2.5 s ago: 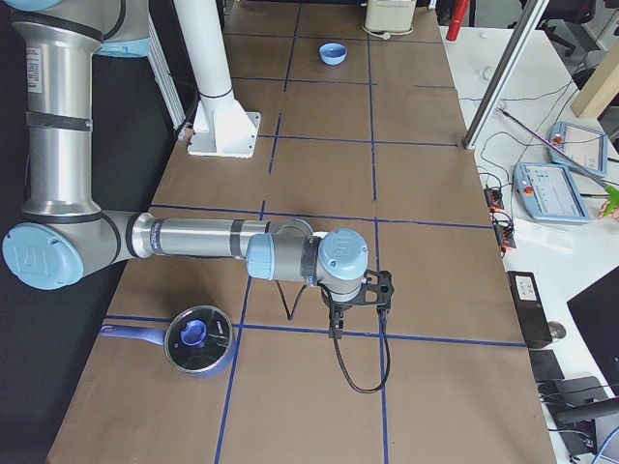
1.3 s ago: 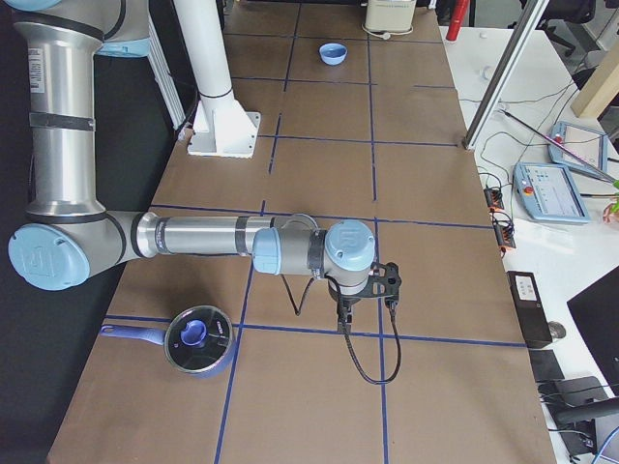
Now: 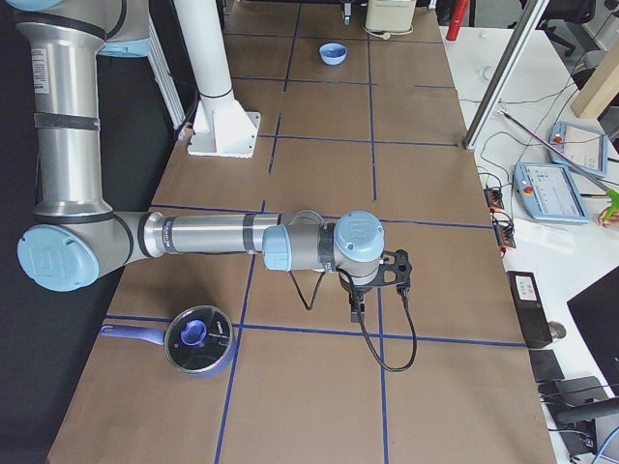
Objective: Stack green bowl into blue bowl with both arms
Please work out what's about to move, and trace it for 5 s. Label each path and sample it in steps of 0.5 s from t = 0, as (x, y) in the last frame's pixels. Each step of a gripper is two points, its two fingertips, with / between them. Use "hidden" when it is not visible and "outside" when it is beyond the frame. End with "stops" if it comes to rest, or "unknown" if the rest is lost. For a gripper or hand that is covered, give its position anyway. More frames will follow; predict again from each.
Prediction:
blue bowl: (333, 53) (333, 53) (333, 53) (333, 53) (335, 79) (337, 107) (338, 122) (339, 130) stops
robot's left gripper: (341, 24)/(344, 29) (334, 43)/(336, 50) (331, 50)/(332, 54) (328, 51)/(328, 51) (337, 54)/(337, 54) (328, 97)/(328, 97) (331, 121)/(331, 122) (332, 111)/(336, 117) (328, 70)/(333, 79) (328, 43)/(330, 52) (326, 35)/(327, 45)
robot's right gripper: (356, 278)/(357, 313) (356, 277)/(356, 312) (356, 276)/(357, 311) (357, 275)/(358, 310) (357, 272)/(358, 308) (356, 271)/(357, 306) (356, 271)/(357, 306) (357, 269)/(357, 304) (350, 258)/(348, 289) (336, 249)/(332, 277) (326, 247)/(321, 273)

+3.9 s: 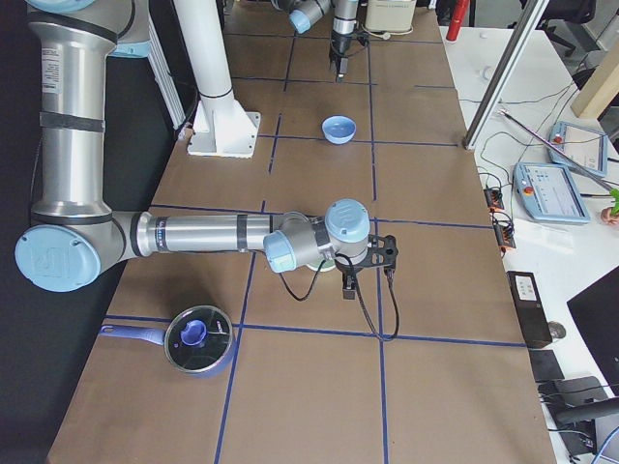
green bowl: (322, 254) (322, 254) (322, 254) (325, 243) (328, 229) (332, 214) (334, 175) (336, 135) (338, 114) (339, 119) (339, 123)
robot's left gripper: (330, 76)/(335, 85) (328, 45)/(330, 55) (327, 36)/(328, 45) (326, 35)/(327, 44) (327, 35)/(328, 45) (327, 36)/(328, 47) (331, 26)/(333, 38) (337, 14)/(337, 26) stops
robot's right gripper: (352, 260)/(350, 292) (338, 250)/(334, 278) (327, 246)/(322, 273) (322, 256)/(317, 278) (319, 264)/(318, 267) (327, 242)/(326, 243) (356, 165)/(356, 166) (346, 127)/(346, 128) (334, 124)/(334, 125) (336, 128)/(336, 129) (339, 121)/(338, 132)

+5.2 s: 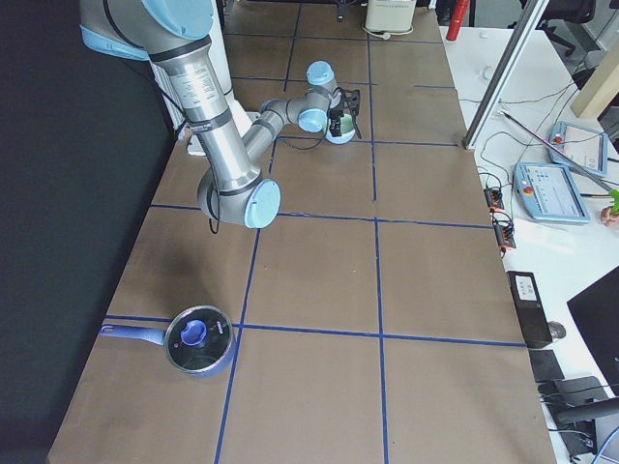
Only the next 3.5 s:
robot's left gripper: (338, 12)/(337, 25) (342, 4)/(341, 16) outside outside outside stops
robot's right gripper: (341, 119)/(339, 136) (358, 129)/(356, 149) (367, 173)/(373, 195) (353, 238)/(359, 267) (344, 271)/(347, 303) (344, 289)/(345, 324) (338, 309)/(340, 345) (339, 310)/(340, 347)

